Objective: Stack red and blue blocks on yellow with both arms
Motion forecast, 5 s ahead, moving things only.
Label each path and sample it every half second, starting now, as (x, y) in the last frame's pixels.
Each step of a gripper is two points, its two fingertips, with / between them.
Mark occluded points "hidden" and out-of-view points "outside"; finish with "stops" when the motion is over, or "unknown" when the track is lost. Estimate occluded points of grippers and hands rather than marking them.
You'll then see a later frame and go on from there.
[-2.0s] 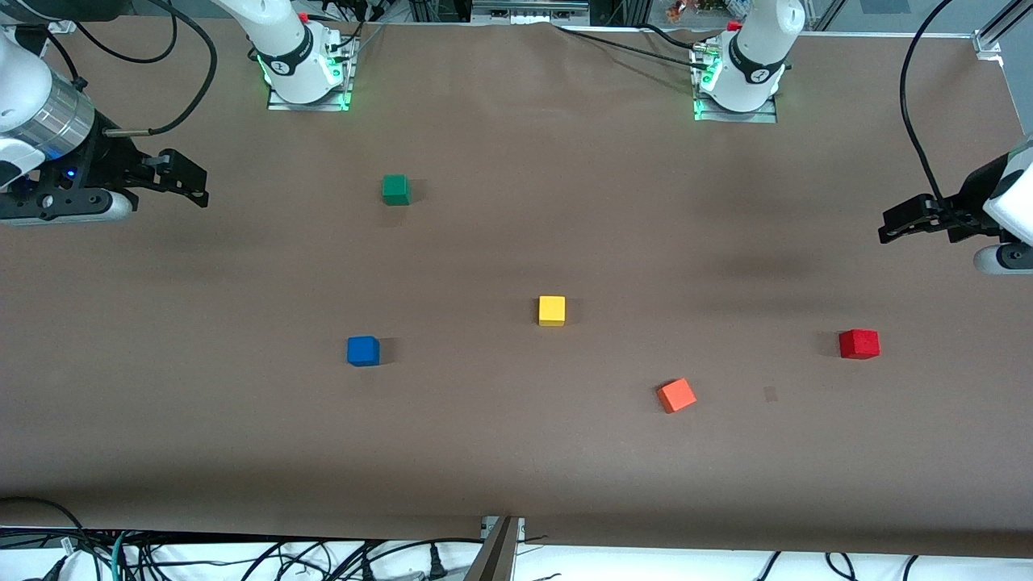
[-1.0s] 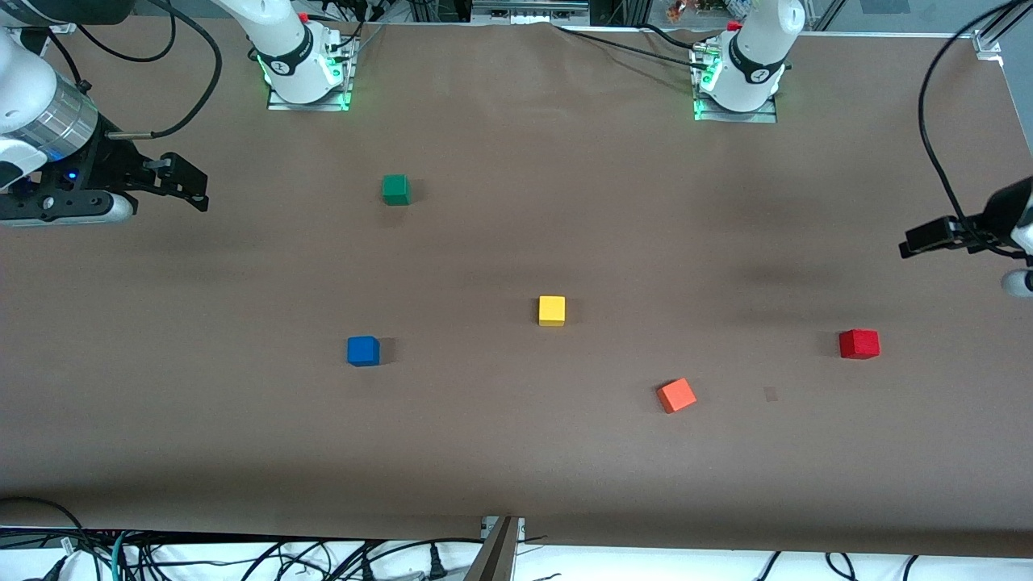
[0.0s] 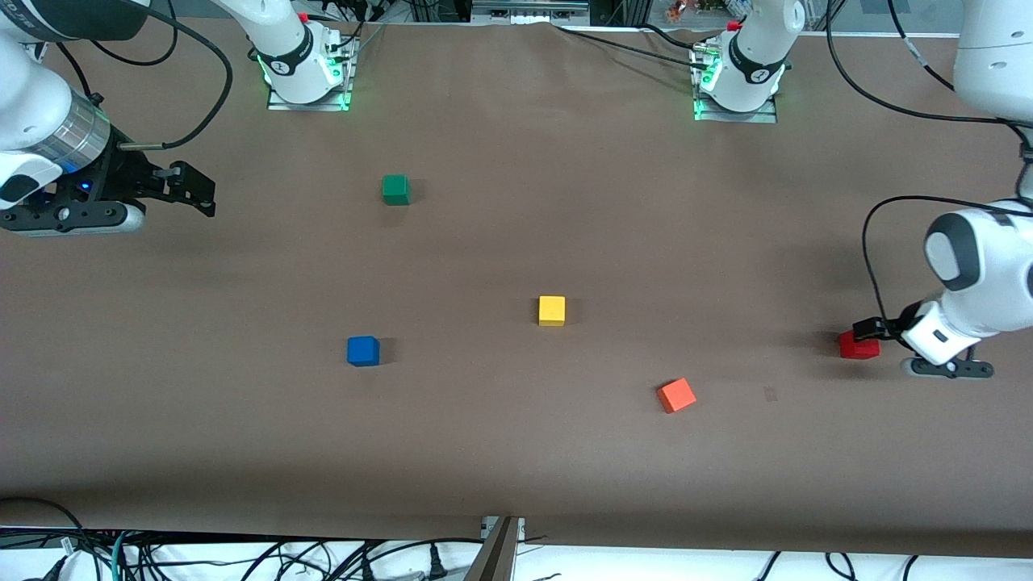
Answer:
red block: (859, 344) (859, 344) (859, 349) (783, 351) (664, 335) (571, 309) (553, 303) stops
blue block: (363, 350) (363, 350) (363, 350) (363, 350) (363, 350) (363, 350) (363, 350) (363, 350) (367, 345) (382, 327) (407, 316)
robot's left gripper: (858, 339)/(905, 341) (842, 339)/(886, 342) (849, 343)/(876, 346) (794, 358)/(821, 359) (631, 323)/(659, 326) (556, 306)/(583, 310) (538, 295)/(564, 299) stops
robot's right gripper: (147, 216)/(210, 213) (150, 218)/(213, 216) (173, 233)/(233, 231) (231, 283)/(285, 279) (312, 345)/(359, 343) (334, 367)/(377, 365) (343, 368)/(378, 366) (350, 364)/(377, 364) (352, 362)/(376, 361) (368, 340)/(395, 341) (389, 329)/(416, 331)

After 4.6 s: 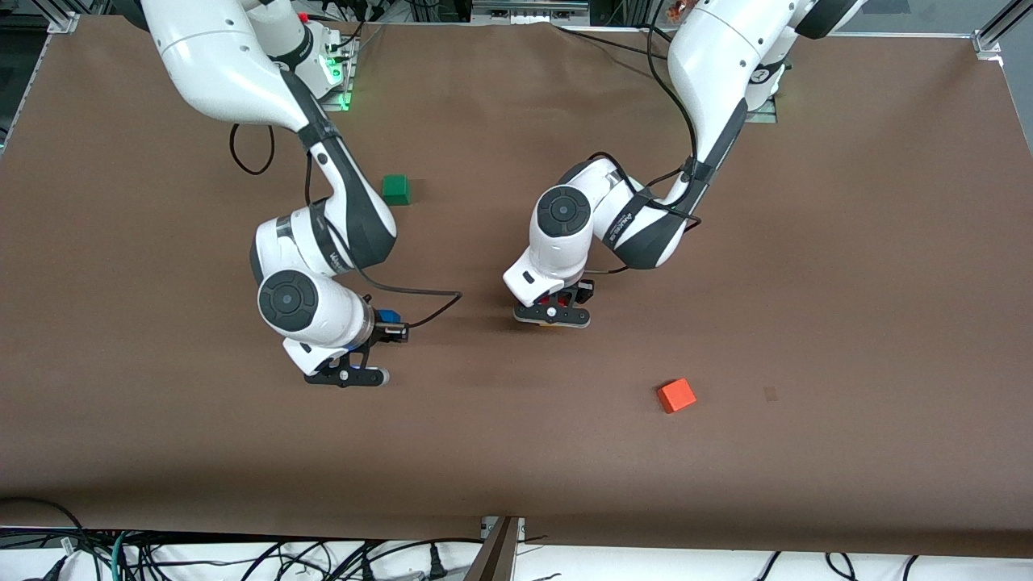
blue block: (384, 324) (411, 315) (434, 307) hidden hidden hidden hidden hidden hidden hidden (552, 292)
robot's left gripper: (538, 300)/(564, 302) (535, 301)/(574, 304) (629, 341)/(682, 331) (804, 343)/(866, 327) (853, 301)/(917, 286) (845, 274)/(909, 262) (867, 238)/(928, 228) stops
robot's right gripper: (370, 337)/(397, 339) (391, 329)/(418, 331) (423, 317)/(450, 321) (482, 299)/(509, 305) (528, 301)/(555, 304) (539, 304)/(565, 306) (538, 305)/(565, 306) (537, 306)/(564, 307) (535, 307)/(565, 308) (533, 307)/(573, 307) (507, 299)/(557, 304)

